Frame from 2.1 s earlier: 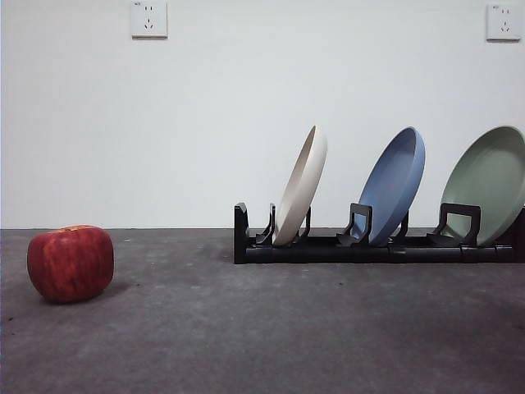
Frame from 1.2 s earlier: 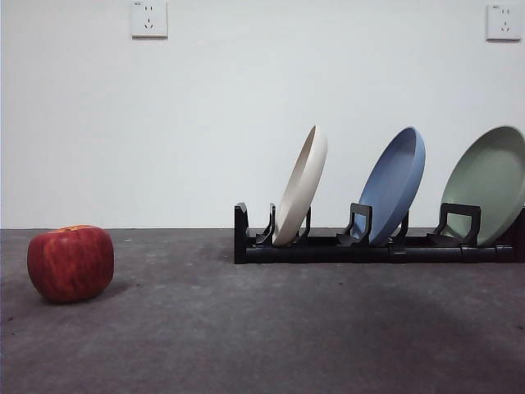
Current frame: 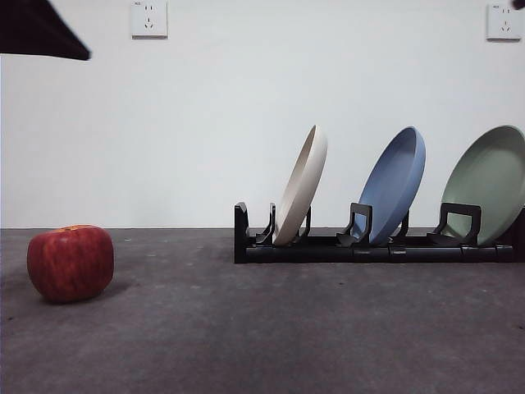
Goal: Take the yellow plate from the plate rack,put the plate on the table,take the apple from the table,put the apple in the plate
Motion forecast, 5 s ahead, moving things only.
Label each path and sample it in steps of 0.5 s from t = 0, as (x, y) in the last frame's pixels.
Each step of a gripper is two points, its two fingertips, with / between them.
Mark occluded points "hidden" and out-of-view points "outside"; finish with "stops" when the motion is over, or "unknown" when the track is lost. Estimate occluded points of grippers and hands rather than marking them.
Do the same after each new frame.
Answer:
pale yellow plate: (300, 185) (300, 185) (300, 185) (300, 185) (298, 185) (296, 167) (290, 79) (289, 56) (281, 179) (229, 293) (230, 316)
left gripper: (89, 56)/(88, 59) (203, 94)/(200, 98) (299, 99)/(273, 124) (335, 137)/(295, 159) (324, 154)/(305, 160) (315, 132)/(305, 133) (302, 41)/(294, 43) outside (310, 162)/(299, 149) (242, 325)/(242, 304) (285, 387)/(258, 316)
right gripper: (512, 4)/(516, 9) (440, 41)/(445, 47) (443, 61)/(449, 67) (445, 62)/(451, 68) (445, 62)/(451, 68) (446, 63)/(452, 69) (448, 63)/(454, 70) (444, 60)/(450, 67) outside outside outside

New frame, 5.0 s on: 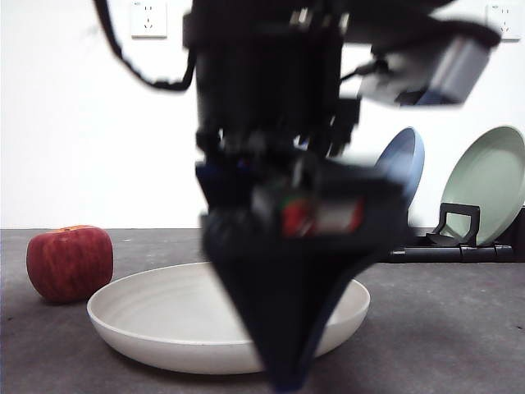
red apple: (71, 263) (71, 263) (71, 263) (71, 263) (71, 263) (64, 265) (97, 190) (157, 101) (213, 148) (236, 244) (238, 275)
right gripper: outside outside (308, 23)/(314, 30) (142, 82)/(203, 116) (51, 171)/(144, 195) (14, 269)/(115, 265) (49, 217)/(136, 214) (115, 126)/(188, 136) (172, 180)/(246, 179) (192, 277)/(273, 262) (189, 300)/(278, 289)

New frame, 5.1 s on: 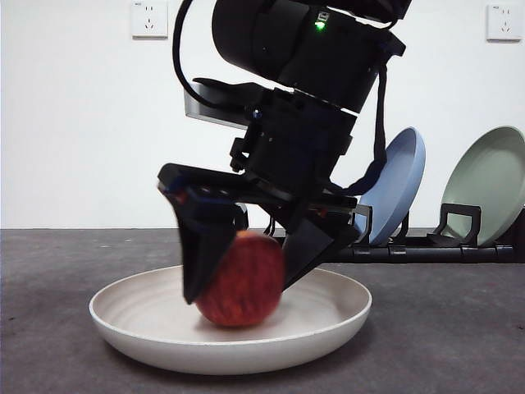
right gripper: (189, 303)/(279, 292) (192, 273)/(293, 269) (249, 64)/(345, 103) outside outside outside outside outside outside outside outside

